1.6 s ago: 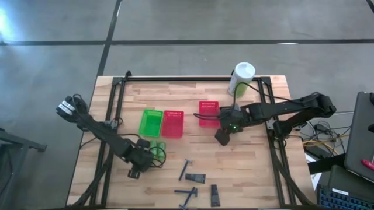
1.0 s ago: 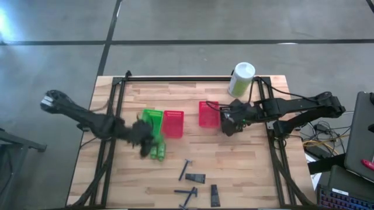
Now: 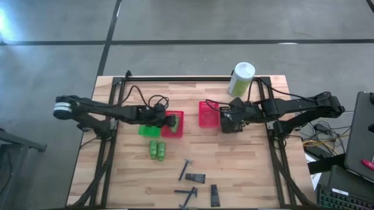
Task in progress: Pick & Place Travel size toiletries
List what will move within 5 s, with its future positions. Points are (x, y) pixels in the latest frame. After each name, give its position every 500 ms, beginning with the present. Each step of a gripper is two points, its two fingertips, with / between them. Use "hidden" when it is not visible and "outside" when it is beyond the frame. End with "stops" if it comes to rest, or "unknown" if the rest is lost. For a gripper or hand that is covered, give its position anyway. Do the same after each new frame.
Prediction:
small green bottle: (153, 149) (153, 149) (153, 149) (153, 149) (154, 149) (155, 144) (176, 121) (177, 122) stops
robot's left gripper: (170, 122)/(176, 122) (154, 126)/(161, 128) (144, 144)/(152, 145) (149, 150)/(157, 151) (150, 149)/(155, 151) (156, 142)/(161, 144) (169, 119)/(174, 121) (172, 120)/(179, 121) (160, 142)/(165, 146) (158, 148)/(162, 153) (152, 149)/(156, 155)
robot's right gripper: (221, 120)/(231, 113) (222, 120)/(231, 113) (222, 120)/(231, 112) (222, 120)/(231, 112) (222, 120)/(231, 112) (222, 120)/(230, 112) (222, 119)/(231, 111) (222, 119)/(231, 111) (222, 120)/(232, 111) (220, 149)/(221, 135) (215, 161)/(218, 151)

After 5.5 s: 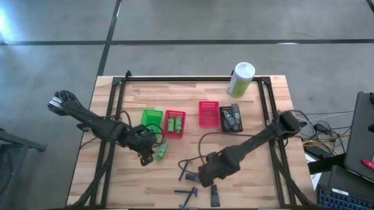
dark grey tube: (215, 196) (215, 196) (215, 196) (216, 196) (215, 191) (213, 151) (212, 114) (210, 111) (209, 113) stops
robot's left gripper: (153, 145)/(155, 152) (150, 142)/(152, 150) (150, 143)/(151, 151) (150, 142)/(152, 150) (149, 143)/(151, 150) (148, 137)/(149, 144) (148, 135)/(150, 142) stops
robot's right gripper: (210, 182)/(223, 176) (209, 190)/(221, 184) (211, 190)/(222, 186) (209, 190)/(220, 188) (212, 188)/(216, 187) (208, 145)/(213, 144) (209, 107)/(213, 106) (206, 108)/(211, 106) (202, 109)/(212, 106) (200, 138)/(207, 127) (203, 167)/(206, 155)

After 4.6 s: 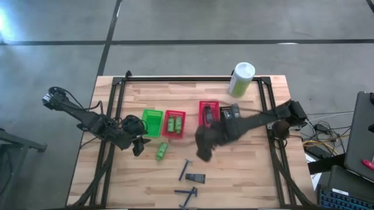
dark grey tube: (196, 178) hidden hidden hidden hidden hidden hidden (213, 124) (212, 121) (211, 118) (211, 116)
robot's right gripper: (201, 147)/(207, 136) (202, 167)/(205, 155) (193, 183)/(193, 170) (190, 183)/(191, 171) (188, 181)/(190, 169) (189, 179)/(190, 171) (198, 164)/(200, 161) (207, 113)/(210, 112) (208, 107)/(212, 107) (206, 108)/(215, 106) (197, 114)/(208, 109)

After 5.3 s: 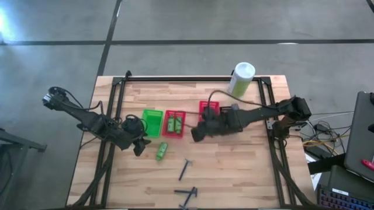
small green bottle: (161, 151) (161, 151) (161, 151) hidden hidden hidden (168, 146) hidden (173, 126) stops
robot's left gripper: (148, 135)/(151, 141) (151, 143)/(156, 148) (155, 151)/(161, 156) (156, 151)/(166, 157) (157, 148)/(166, 154) (160, 150)/(165, 153) (172, 132)/(178, 135) (172, 119)/(179, 122) (172, 130)/(179, 135) (173, 150)/(180, 156) (182, 161)/(189, 168)
robot's right gripper: (198, 130)/(207, 125) (206, 148)/(217, 143) (211, 151)/(224, 143) (214, 151)/(225, 141) (214, 151)/(225, 140) (216, 149)/(227, 139) (217, 137)/(230, 129) (218, 135)/(231, 127) (219, 135)/(232, 127) (219, 135)/(232, 127) (222, 132)/(234, 125)

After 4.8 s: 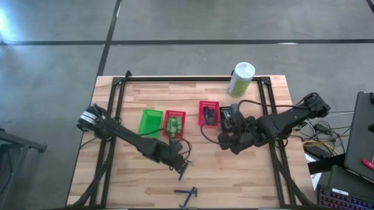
blue disposable razor: (185, 169) hidden hidden hidden hidden hidden (159, 125) (157, 125) stops
robot's left gripper: (177, 156)/(184, 162) (180, 164)/(187, 172) (181, 167)/(187, 173) (181, 167)/(184, 170) (179, 162)/(180, 163) (166, 139)/(167, 140) (151, 121)/(152, 122) (147, 121)/(152, 122) (164, 124)/(168, 130) (177, 147)/(176, 156) (182, 172)/(178, 182)

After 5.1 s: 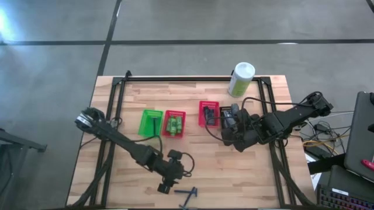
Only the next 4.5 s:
blue disposable razor: (186, 192) (186, 192) (186, 192) (186, 192) (189, 191) (175, 166) (161, 140) (150, 120) (151, 124) (151, 124)
robot's left gripper: (182, 173)/(179, 183) (182, 181)/(180, 192) (187, 188)/(185, 198) (189, 189)/(188, 195) (191, 189)/(191, 191) (176, 147)/(177, 148) (152, 123)/(154, 123) (149, 118)/(151, 119) (161, 121)/(166, 123) (173, 158)/(178, 162)
robot's right gripper: (224, 130)/(237, 123) (225, 130)/(238, 123) (227, 134)/(238, 123) (228, 134)/(239, 123) (229, 134)/(239, 122) (235, 129)/(245, 118) (236, 125)/(247, 114) stops

